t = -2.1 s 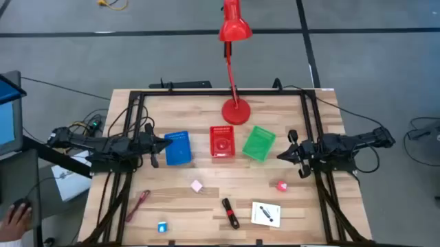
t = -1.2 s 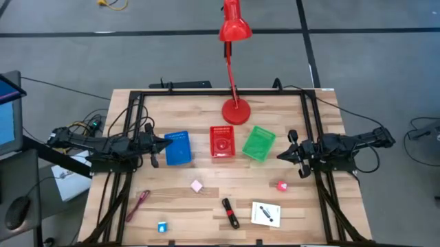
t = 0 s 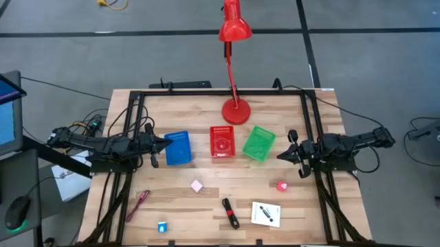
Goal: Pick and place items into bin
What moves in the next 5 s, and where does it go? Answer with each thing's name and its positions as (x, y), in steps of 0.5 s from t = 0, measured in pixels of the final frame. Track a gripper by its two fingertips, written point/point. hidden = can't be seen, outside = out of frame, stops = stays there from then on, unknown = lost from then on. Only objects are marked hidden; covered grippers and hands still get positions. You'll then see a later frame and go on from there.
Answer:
robot's left gripper: (173, 141)/(173, 141) (174, 142)/(174, 142) (167, 134)/(167, 134) (192, 139)/(192, 139) (213, 155)/(213, 163) (208, 175)/(205, 183) (200, 182)/(196, 191) (199, 181)/(193, 191) (200, 181)/(194, 190) (194, 165)/(190, 171) (182, 142)/(180, 150)
robot's right gripper: (277, 157)/(277, 157) (277, 157)/(277, 157) (280, 152)/(280, 152) (281, 154)/(281, 153) (280, 159)/(278, 152) (278, 154)/(277, 146) stops

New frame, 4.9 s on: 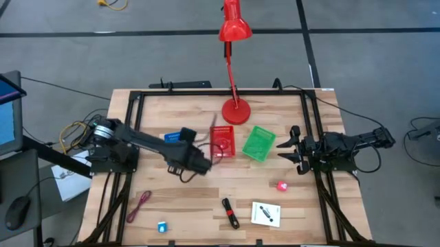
robot's left gripper: (183, 144)/(180, 151) (183, 137)/(183, 145) (178, 136)/(179, 145) (178, 136)/(179, 145) (184, 144)/(184, 153) (177, 185)/(176, 194) (160, 222)/(155, 230) (166, 212)/(163, 219) (169, 218)/(165, 225) (171, 217)/(167, 224) (174, 222)/(170, 229)

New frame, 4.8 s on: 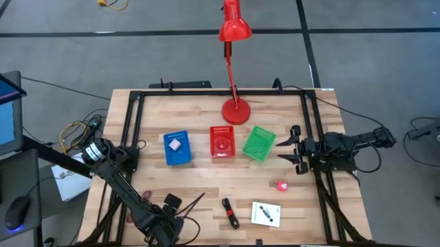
robot's left gripper: (171, 217)/(168, 224) (174, 227)/(169, 234) (166, 233)/(159, 239) (166, 224)/(156, 229) (166, 226)/(155, 229) (168, 226)/(158, 228) stops

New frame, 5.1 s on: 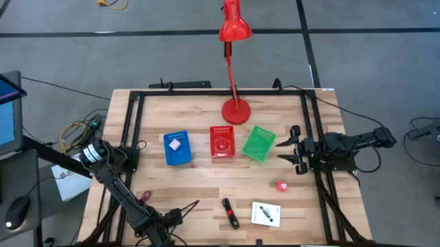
robot's left gripper: (169, 224)/(159, 227) (169, 223)/(160, 226) (169, 225)/(160, 228) (179, 216)/(173, 219) (182, 164)/(181, 169) (174, 140)/(176, 145) (180, 147)/(182, 152) (180, 153)/(182, 159) (183, 149)/(185, 158) (185, 140)/(187, 148) (191, 117)/(194, 125)

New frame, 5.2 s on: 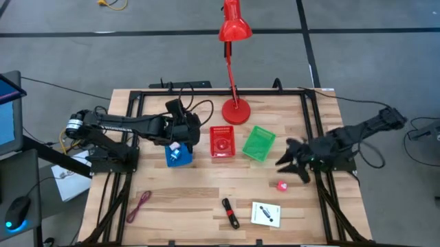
small bright pink block: (281, 186) (281, 186) hidden hidden hidden hidden hidden (199, 154) (191, 155) (180, 156) (180, 156)
robot's left gripper: (190, 111)/(194, 119) (187, 105)/(192, 112) (187, 105)/(192, 112) (188, 105)/(192, 113) (188, 106)/(192, 113) (188, 105)/(192, 113) (189, 107)/(193, 114) (179, 98)/(185, 106) (155, 86)/(163, 94) (154, 94)/(161, 102) (157, 95)/(164, 103)
robot's right gripper: (277, 172)/(275, 166) (279, 195)/(279, 190) (282, 193)/(284, 184) (283, 190)/(285, 180) (283, 190)/(284, 180) (280, 189)/(280, 181) (275, 188)/(275, 181) (217, 165)/(217, 158) (177, 155)/(177, 148) stops

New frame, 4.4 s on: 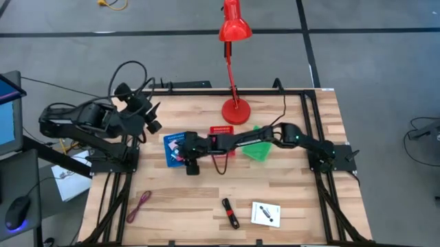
black cable with red strap: (230, 213) (230, 213) (230, 213) (230, 213) (230, 213) (231, 213) (233, 213) (234, 212) (233, 167) (226, 143) (221, 140)
robot's left gripper: (153, 93)/(160, 101) (157, 95)/(164, 103) (164, 108)/(169, 117) (192, 145)/(192, 155) (222, 179)/(218, 188) (230, 207)/(224, 213) (233, 211)/(226, 217) (236, 207)/(231, 212) (242, 177)/(242, 178) (223, 132)/(223, 133) (221, 137)/(221, 137)
robot's right gripper: (179, 161)/(179, 153) (179, 158)/(179, 151) (194, 156)/(193, 148) (248, 135)/(249, 129) (275, 110)/(277, 104) (266, 109)/(269, 103) stops

